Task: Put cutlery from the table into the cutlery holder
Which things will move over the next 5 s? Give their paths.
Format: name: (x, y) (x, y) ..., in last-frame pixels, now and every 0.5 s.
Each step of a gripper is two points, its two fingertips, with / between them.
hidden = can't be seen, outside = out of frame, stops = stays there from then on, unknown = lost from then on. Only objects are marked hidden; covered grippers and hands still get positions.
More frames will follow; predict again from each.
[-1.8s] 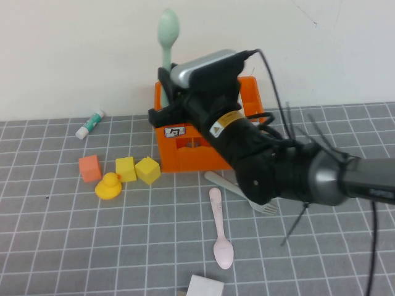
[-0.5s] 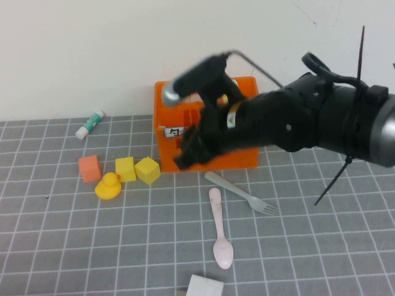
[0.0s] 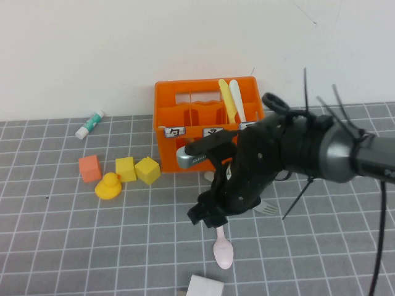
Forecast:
pink spoon: (221, 231) (221, 231) (203, 227) (185, 223) (171, 142) (163, 84) hidden hidden hidden hidden hidden
robot's right gripper: (207, 221)/(226, 210) (199, 220)/(218, 210) (210, 221)/(222, 214) (184, 229)/(190, 224) (160, 133)/(169, 129) (164, 59)/(173, 56) (150, 89)/(166, 82) (162, 124)/(176, 109) (238, 191)/(248, 175) (247, 216)/(258, 198) (235, 199)/(247, 182)

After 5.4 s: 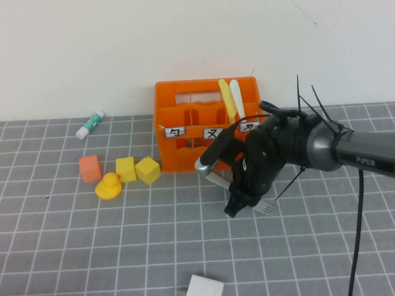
grey fork: (242, 194) (249, 233) (249, 277) (245, 278) (239, 249) (227, 177) (214, 105) (207, 73) (209, 103) (210, 121) (210, 121)
robot's right gripper: (241, 201)/(247, 192) (250, 227)/(253, 222) (252, 288)/(255, 281) (240, 286)/(246, 264) (234, 284)/(240, 263) (208, 198)/(214, 192) (234, 90)/(243, 88) (193, 71)/(201, 70) (181, 79)/(201, 74) (229, 49)/(231, 48) (303, 139)/(303, 139)

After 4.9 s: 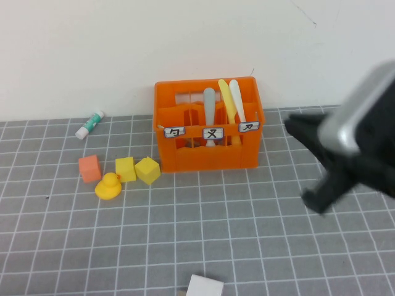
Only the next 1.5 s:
robot's right gripper: (291, 124)/(291, 124) (357, 205)/(357, 205) outside outside

